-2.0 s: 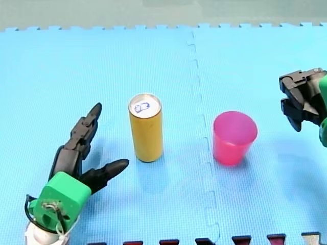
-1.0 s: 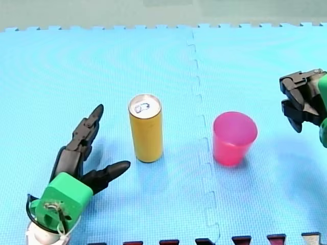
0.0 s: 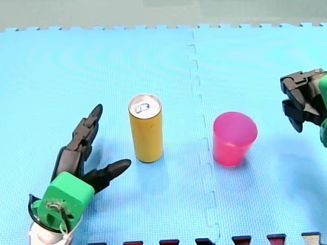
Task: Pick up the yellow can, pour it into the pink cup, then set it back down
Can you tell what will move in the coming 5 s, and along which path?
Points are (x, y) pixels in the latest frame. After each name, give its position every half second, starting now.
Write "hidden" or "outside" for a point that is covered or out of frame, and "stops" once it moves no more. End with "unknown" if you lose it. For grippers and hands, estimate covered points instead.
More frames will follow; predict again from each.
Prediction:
robot's left hand: (113, 138) (117, 129) (124, 123) (129, 119) (130, 119) (134, 120) (139, 123) (153, 123) (155, 124) (150, 121) (146, 119)

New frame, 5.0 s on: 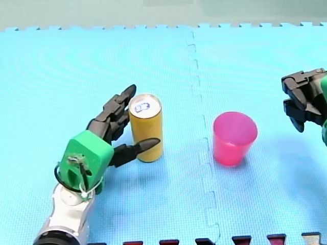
yellow can: (146, 128) (147, 127) (147, 127) (151, 126) (146, 121) (141, 117) (142, 100) (148, 74) (159, 76) (175, 80) (189, 76)
robot's left hand: (146, 119) (145, 115) (152, 117) (163, 117) (155, 104) (153, 101) (149, 86) (163, 57) (172, 66) (190, 71) (203, 65)
robot's right hand: (278, 102) (278, 102) (279, 102) (279, 102) (280, 102) (280, 103) (278, 102) (272, 102) (270, 101) (269, 101) (265, 103)

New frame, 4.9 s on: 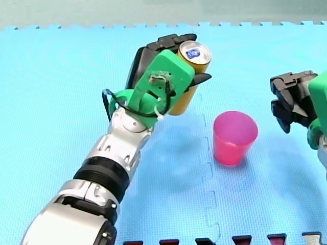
yellow can: (186, 78) (203, 67) (211, 69) (206, 86) (191, 91) (186, 83) (181, 74) (170, 37) (177, 37) (171, 51) (158, 64)
robot's left hand: (201, 67) (220, 58) (233, 63) (221, 93) (209, 105) (205, 106) (204, 98) (194, 41) (194, 32) (187, 42) (167, 51)
robot's right hand: (266, 102) (262, 95) (262, 94) (264, 86) (257, 94) (259, 97) (260, 93) (254, 75) (268, 103) (266, 104) (270, 104)

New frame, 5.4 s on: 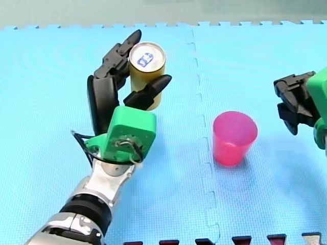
yellow can: (147, 76) (129, 88) (123, 96) (125, 104) (128, 112) (135, 120) (139, 123) stops
robot's left hand: (158, 64) (140, 74) (133, 85) (136, 88) (136, 97) (143, 103) (152, 112) (150, 111) (147, 110) (131, 118) (129, 117)
robot's right hand: (271, 105) (273, 104) (275, 103) (277, 101) (278, 100) stops

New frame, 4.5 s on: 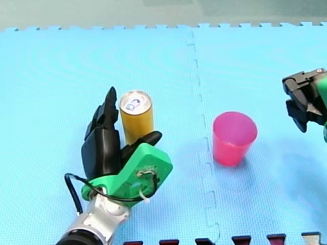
yellow can: (137, 124) (138, 124) (138, 124) (148, 127) (143, 127) (138, 127) stops
robot's left hand: (131, 117) (129, 117) (131, 120) (148, 126) (150, 122) (139, 116) (141, 116) (100, 95) (84, 94) (91, 102) (105, 111)
robot's right hand: (280, 103) (279, 102) (280, 102) (280, 102) (279, 101) (283, 99) (285, 96) (287, 95) (288, 94) (287, 95) (286, 98)

